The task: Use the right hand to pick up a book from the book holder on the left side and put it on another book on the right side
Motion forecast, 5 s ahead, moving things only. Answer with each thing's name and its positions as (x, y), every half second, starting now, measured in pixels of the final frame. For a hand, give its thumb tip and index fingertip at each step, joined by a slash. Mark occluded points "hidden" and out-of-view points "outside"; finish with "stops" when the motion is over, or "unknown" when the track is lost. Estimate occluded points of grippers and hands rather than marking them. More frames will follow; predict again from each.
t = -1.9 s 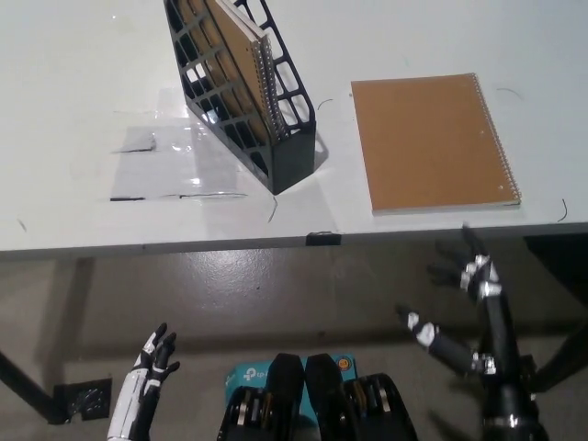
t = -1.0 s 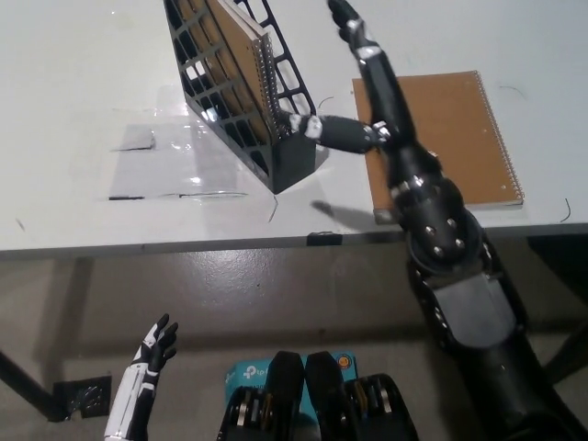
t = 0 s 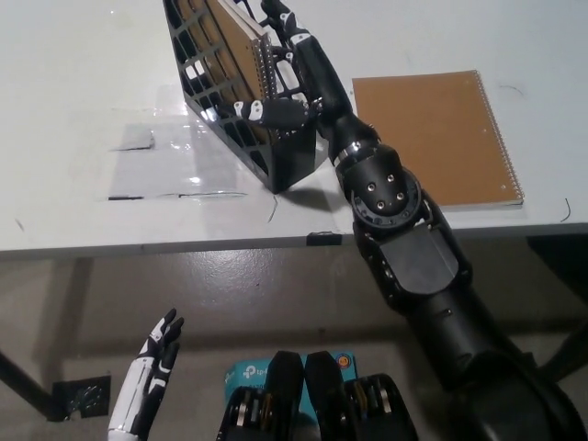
brown spiral notebook: (233, 66) (233, 66) (233, 66) (232, 65) (232, 63) (238, 55) (239, 52) (237, 39) (270, 19) (320, 0) (474, 0)
left robot hand: (177, 343)/(175, 310) (182, 346)/(176, 309) (184, 347)/(178, 309) (182, 343)/(178, 308) (179, 338)/(179, 306) (179, 337)/(179, 304) (180, 328)/(179, 296) (181, 328)/(180, 295) (183, 329)/(180, 296) (186, 330)/(180, 294) (187, 334)/(180, 298)
right robot hand: (218, 107)/(265, 2) (207, 89)/(262, 1) (200, 84)/(250, 0) (202, 100)/(239, 4) (213, 99)/(242, 12) (244, 60)/(271, 17) (253, 51)/(284, 21) (256, 10)/(284, 4) outside outside outside

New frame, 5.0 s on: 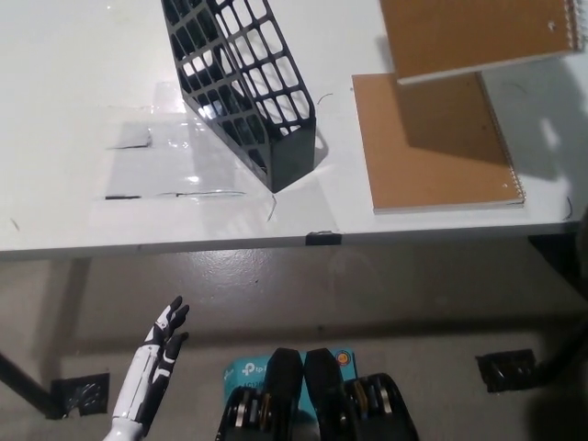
brown spiral notebook: (474, 0) (450, 58) (438, 92) (449, 95) (453, 99) (426, 128) (427, 131) stops
left robot hand: (187, 334)/(180, 298) (188, 335)/(181, 298) (188, 333)/(182, 295) (189, 327)/(183, 291) (191, 325)/(183, 287) (192, 322)/(183, 283) (193, 316)/(184, 277) (193, 291)/(186, 254) (191, 279)/(188, 245) (192, 270)/(190, 237) (188, 269)/(185, 236)
right robot hand: outside (459, 0)/(469, 0) (463, 0)/(469, 0) (486, 0)/(490, 0) (509, 0)/(514, 0) (526, 0)/(545, 0) (536, 0)/(558, 0) outside (519, 69)/(576, 29) (479, 196)/(541, 119) (404, 325)/(443, 224)

